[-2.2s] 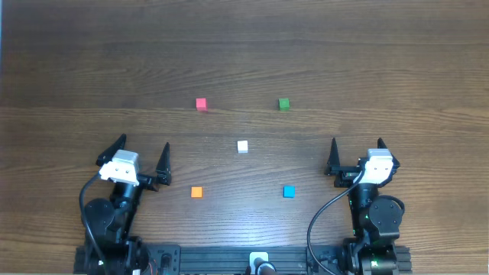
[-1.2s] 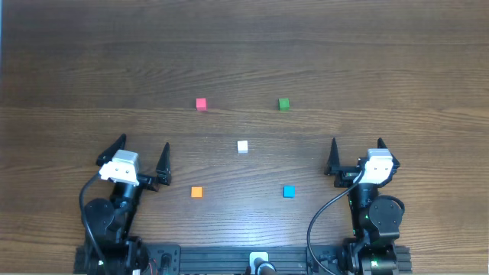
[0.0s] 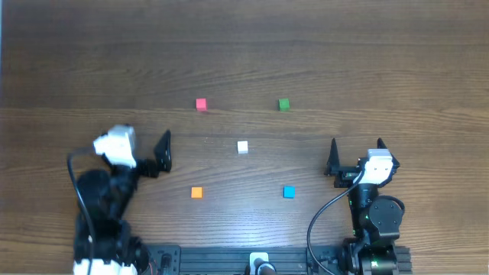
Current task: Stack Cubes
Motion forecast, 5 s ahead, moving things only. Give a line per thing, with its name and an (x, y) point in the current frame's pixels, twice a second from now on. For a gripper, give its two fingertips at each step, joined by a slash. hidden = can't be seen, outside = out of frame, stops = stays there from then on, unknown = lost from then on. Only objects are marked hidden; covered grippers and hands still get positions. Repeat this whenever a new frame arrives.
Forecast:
robot's left gripper: (130, 126)/(167, 131) (160, 79)/(195, 79) (195, 100)/(227, 100) (187, 105)/(217, 104) (191, 106)/(214, 105) (200, 108)/(207, 107) (198, 107)/(206, 106) (242, 122)/(250, 122) (244, 133)/(252, 133) (239, 143)/(247, 142) (240, 145)/(248, 144)

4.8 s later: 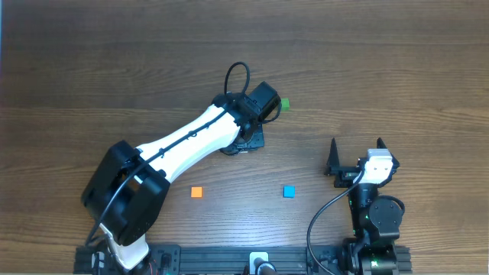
robot's left gripper: (239, 144)/(247, 143) (240, 147)/(248, 146) (240, 147)/(248, 146) (240, 146)/(248, 146) (239, 147)/(249, 146) (231, 147)/(258, 144) (206, 153)/(245, 153) (188, 187)/(223, 186) (189, 194)/(215, 192) (194, 195)/(209, 193) (197, 194)/(205, 193)

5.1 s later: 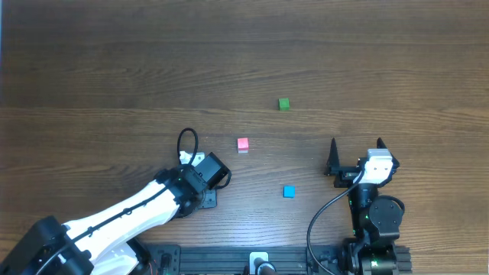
robot's left gripper: (197, 195)/(205, 194) (232, 141)/(241, 140) (240, 137)/(248, 136) (240, 140)/(248, 139) (240, 143)/(248, 142) (240, 145)/(248, 144) (239, 145)/(249, 144) (227, 146)/(261, 142) (226, 135)/(263, 129) (138, 76)/(178, 56) (108, 117)/(148, 113)

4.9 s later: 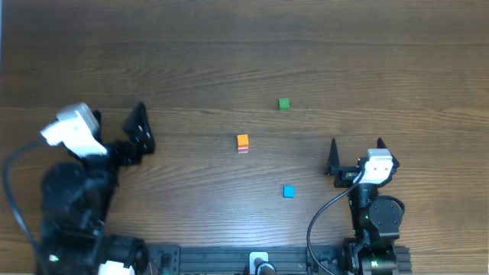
robot's left gripper: (100, 111)/(141, 103) (128, 134)/(165, 135) (124, 135)/(164, 141) stops
robot's right gripper: (335, 140)/(376, 140) (335, 140)/(376, 140) (335, 140)/(376, 140) (335, 140)/(376, 140) (335, 140)/(376, 140) (335, 140)/(377, 139) (336, 135)/(377, 134) (314, 85)/(352, 80) (277, 72)/(313, 71) (266, 96)/(299, 93) (271, 103)/(299, 101)

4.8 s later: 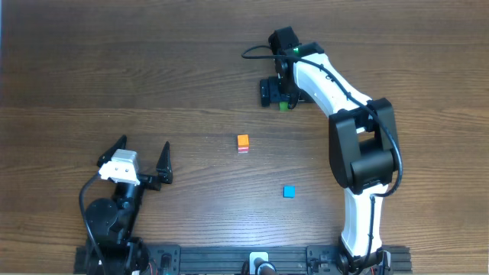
robot's right gripper: (269, 102)/(301, 100) (276, 103)/(294, 102) (280, 105)/(290, 105) (282, 106)/(288, 105) (262, 108)/(268, 108) (234, 123)/(240, 122) (242, 134)/(248, 133) (241, 136)/(247, 135) (239, 137)/(245, 136) (240, 138)/(245, 137) (232, 140)/(254, 137)

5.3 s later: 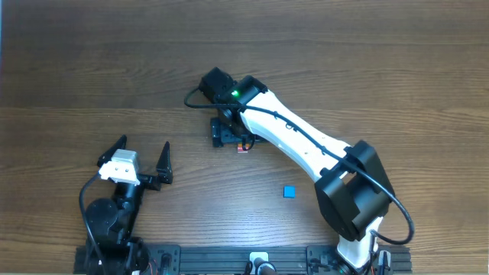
robot's right gripper: (225, 141)/(261, 137) (253, 164)/(292, 157) (271, 194)/(306, 194) (274, 191)/(298, 193) (281, 195)/(296, 196) (285, 194)/(290, 194) (278, 169)/(283, 169) (249, 124)/(255, 123) (241, 132)/(247, 131) stops

